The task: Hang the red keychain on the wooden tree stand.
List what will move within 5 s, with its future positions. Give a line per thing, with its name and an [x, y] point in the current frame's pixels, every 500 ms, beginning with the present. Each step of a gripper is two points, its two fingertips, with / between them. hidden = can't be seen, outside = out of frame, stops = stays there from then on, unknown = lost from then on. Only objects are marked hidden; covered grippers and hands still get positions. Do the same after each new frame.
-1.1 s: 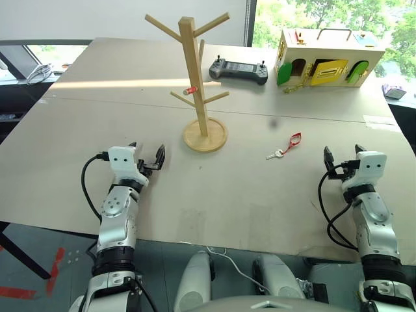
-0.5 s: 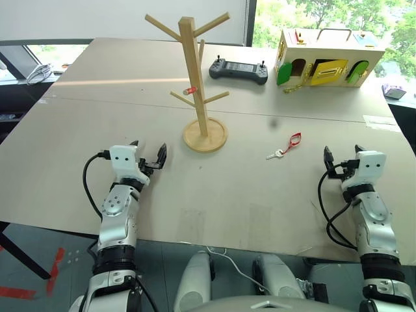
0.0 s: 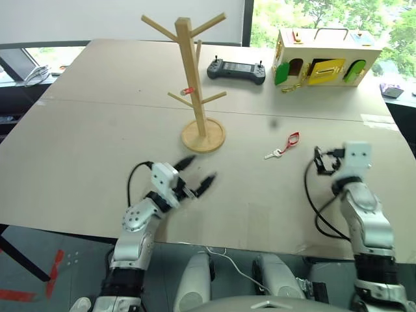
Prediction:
red keychain with key: [286, 146] [286, 146] [286, 146] [286, 146] [285, 146] [280, 142] [272, 119] [255, 99] [221, 100] [192, 100] [188, 102]
left gripper: [196, 155]/[216, 174] [221, 163]/[236, 189] [221, 164]/[235, 189] [220, 162]/[235, 187] [219, 162]/[235, 186] [219, 159]/[236, 184] [205, 148]/[226, 169] [165, 117]/[195, 134] [150, 111]/[178, 129] [138, 107]/[164, 125] [138, 107]/[164, 124]
right gripper: [317, 147]/[347, 146] [294, 130]/[328, 135] [286, 143]/[316, 147] [284, 140]/[313, 147] [273, 138]/[299, 144] [277, 139]/[289, 142] [274, 118]/[277, 117] [261, 103]/[263, 98] [229, 104]/[231, 99] [201, 106]/[206, 97] [194, 112]/[210, 82]

